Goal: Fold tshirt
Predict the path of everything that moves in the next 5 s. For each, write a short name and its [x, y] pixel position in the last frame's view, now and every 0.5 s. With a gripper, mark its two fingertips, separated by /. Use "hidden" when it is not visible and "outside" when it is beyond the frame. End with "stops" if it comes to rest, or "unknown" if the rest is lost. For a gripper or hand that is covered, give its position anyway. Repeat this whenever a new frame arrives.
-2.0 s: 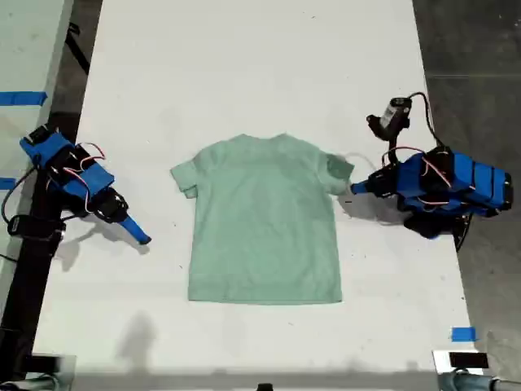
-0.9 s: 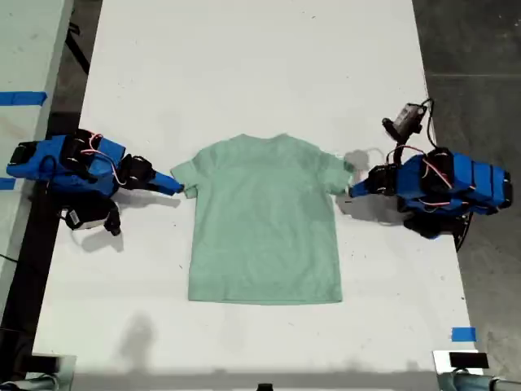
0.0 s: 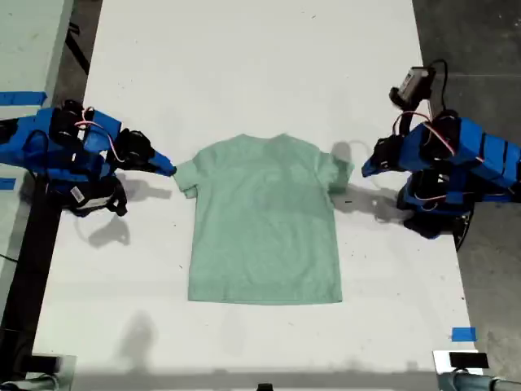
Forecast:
green t-shirt: [265, 217] [265, 217] [265, 217] [265, 217] [273, 212] [279, 209] [276, 210] [271, 213] stops
robot's left gripper: [172, 173]/[172, 173] [161, 158]/[161, 158] [162, 160]/[168, 159] [163, 161]/[172, 161] [163, 161]/[174, 161] [163, 162]/[174, 162] [163, 162]/[174, 162] [165, 162]/[177, 162] [167, 163]/[182, 163] [174, 153]/[191, 153] [184, 159]/[201, 161]
robot's right gripper: [365, 172]/[365, 172] [367, 151]/[362, 152] [364, 144]/[346, 149] [358, 157]/[340, 164] [355, 165]/[341, 171] [354, 156]/[353, 156] [309, 150]/[308, 151] [280, 175]/[278, 177] [286, 158]/[270, 166] [319, 156]/[305, 164] [333, 156]/[319, 164]

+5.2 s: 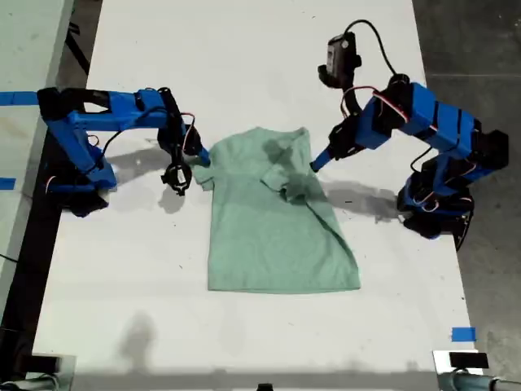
green t-shirt: [271, 213] [259, 207] [243, 198] [246, 199] [248, 200] [248, 200] [248, 200] [248, 200] [248, 200] [253, 200] [254, 202]
robot's left gripper: [184, 163]/[201, 164] [184, 160]/[184, 160] [179, 134]/[180, 134] [234, 143]/[234, 143] [254, 144]/[267, 145] [243, 143]/[261, 145] [225, 205]/[242, 208] [206, 214]/[222, 216] [204, 219]/[219, 220] stops
robot's right gripper: [333, 156]/[319, 163] [338, 158]/[324, 166] [341, 160]/[326, 168] [342, 162]/[327, 169] [342, 163]/[326, 170] [339, 170]/[323, 178] [336, 204]/[322, 214] [334, 226]/[321, 235] [325, 237]/[314, 244] [323, 242]/[323, 242] [322, 242]/[321, 242]

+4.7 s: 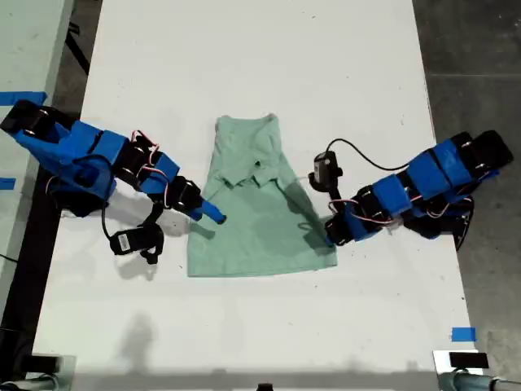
green t-shirt: [256, 201] [253, 203] [249, 204] [248, 204] [247, 204] [247, 204] [246, 204] [245, 204] [242, 205] [237, 207] [235, 208]
robot's left gripper: [204, 220]/[219, 221] [203, 220]/[218, 222] [203, 220]/[218, 222] [204, 220]/[219, 222] [188, 224]/[204, 227] [171, 229]/[188, 234] [179, 239]/[196, 245] [189, 247]/[191, 248] [184, 244]/[185, 244] [174, 233]/[191, 236] [171, 233]/[192, 238]
robot's right gripper: [330, 241]/[329, 241] [309, 245]/[309, 246] [279, 253]/[278, 253] [282, 247]/[268, 255] [308, 231]/[294, 239] [308, 228]/[294, 236] [309, 228]/[295, 236] [311, 228]/[298, 236] [312, 228]/[298, 237] [308, 229]/[295, 237] [307, 229]/[294, 238]

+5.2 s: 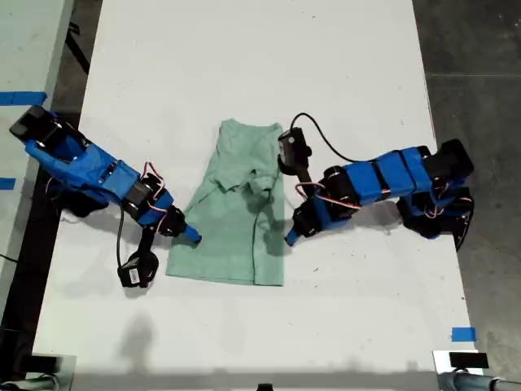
green t-shirt: [235, 208] [232, 208] [224, 208] [225, 209] [230, 211] stops
robot's left gripper: [171, 235]/[191, 240] [172, 233]/[187, 236] [172, 234]/[173, 234] [191, 236]/[192, 236] [219, 244]/[235, 249] [206, 224]/[226, 230] [181, 243]/[201, 249] [166, 248]/[183, 251] [171, 256]/[187, 260] [176, 263]/[192, 268] [177, 265]/[193, 271]
robot's right gripper: [308, 229]/[294, 238] [308, 230]/[295, 238] [308, 230]/[294, 238] [308, 230]/[294, 238] [308, 230]/[294, 238] [309, 230]/[295, 238] [302, 244]/[289, 252] [281, 263]/[267, 270] [275, 269]/[260, 276] [268, 274]/[254, 281] [261, 274]/[248, 281]

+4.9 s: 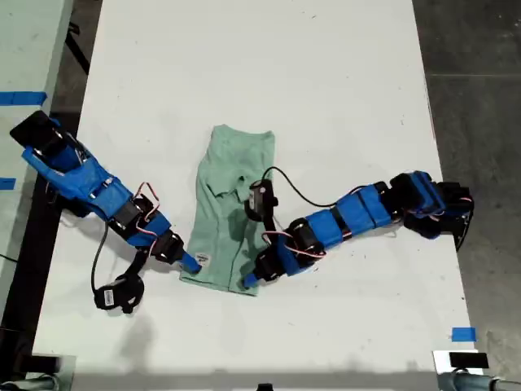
green t-shirt: [231, 211] [231, 211] [230, 210] [232, 213] [234, 220] [236, 207] [237, 195] [238, 182] stops
robot's left gripper: [177, 264]/[193, 271] [181, 268]/[196, 274] [188, 271]/[191, 272] [194, 276]/[195, 276] [198, 272]/[199, 273] [217, 207]/[217, 207] [221, 160]/[221, 160] [202, 124]/[224, 121] [168, 109]/[188, 102] [167, 132]/[170, 130] [178, 173]/[178, 173]
robot's right gripper: [262, 274]/[249, 282] [259, 275]/[246, 282] [253, 277]/[252, 277] [262, 278]/[261, 278] [266, 273]/[265, 273] [263, 213]/[262, 214] [266, 169]/[265, 170] [283, 144]/[262, 148] [347, 113]/[328, 112] [364, 158]/[348, 156] [355, 191]/[355, 191]

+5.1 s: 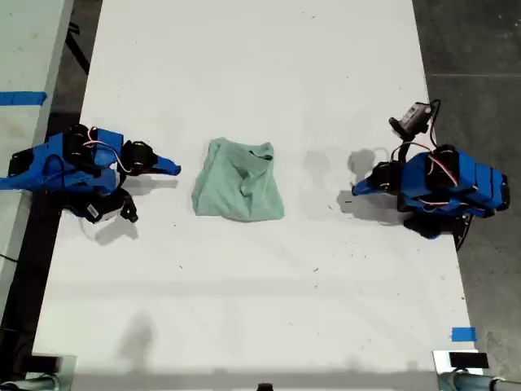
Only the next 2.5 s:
robot's right gripper: [355, 192]/[355, 192] [348, 185]/[348, 185] [266, 185]/[266, 185] [249, 193]/[249, 193] [293, 122]/[293, 122] [326, 149]/[326, 149]

